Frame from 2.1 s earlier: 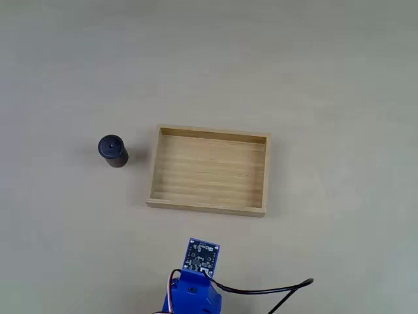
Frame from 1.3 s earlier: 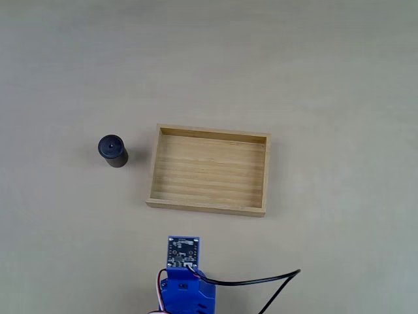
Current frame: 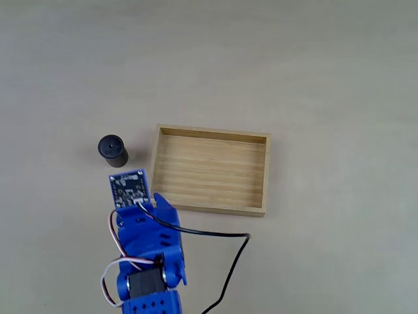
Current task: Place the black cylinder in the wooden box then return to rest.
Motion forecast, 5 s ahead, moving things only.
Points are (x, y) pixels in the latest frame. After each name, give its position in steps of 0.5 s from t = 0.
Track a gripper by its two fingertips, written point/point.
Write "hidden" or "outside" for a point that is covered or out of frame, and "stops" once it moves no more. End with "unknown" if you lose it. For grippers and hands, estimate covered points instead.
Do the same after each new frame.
blue robot gripper: (156, 194)/(123, 200) (147, 171)/(112, 179) (139, 159)/(104, 169) (134, 151)/(100, 162) (133, 148)/(100, 159) (134, 147)/(100, 158) (132, 146)/(99, 157) (128, 144)/(96, 156) (126, 142)/(99, 152) (126, 141)/(103, 149) (128, 137)/(105, 145)

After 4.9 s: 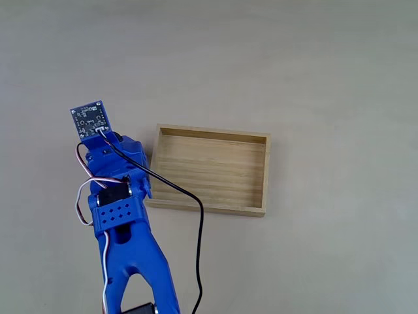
black cylinder: (113, 147) (132, 142) (180, 149) (212, 156) hidden hidden hidden hidden hidden hidden hidden
blue robot gripper: (124, 138)/(101, 147) (143, 132)/(119, 139) (193, 141)/(168, 142) (226, 148)/(201, 147) (226, 162)/(202, 160) (225, 167)/(201, 164) (224, 168)/(200, 166) (224, 169)/(199, 167) (224, 169)/(196, 166) (224, 169)/(192, 166) (223, 169)/(188, 165)

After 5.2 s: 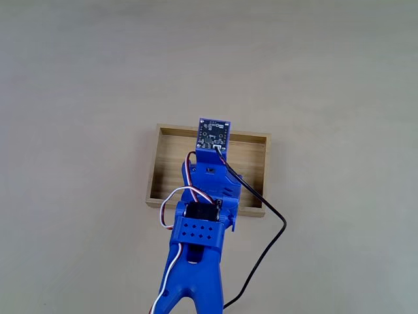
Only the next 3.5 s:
blue robot gripper: (223, 169)/(187, 165) (224, 155)/(184, 152) (201, 152)/(155, 151) (199, 189)/(161, 187) (205, 224)/(176, 222) (209, 255)/(190, 252) (204, 269)/(194, 268) (201, 276)/(193, 275)

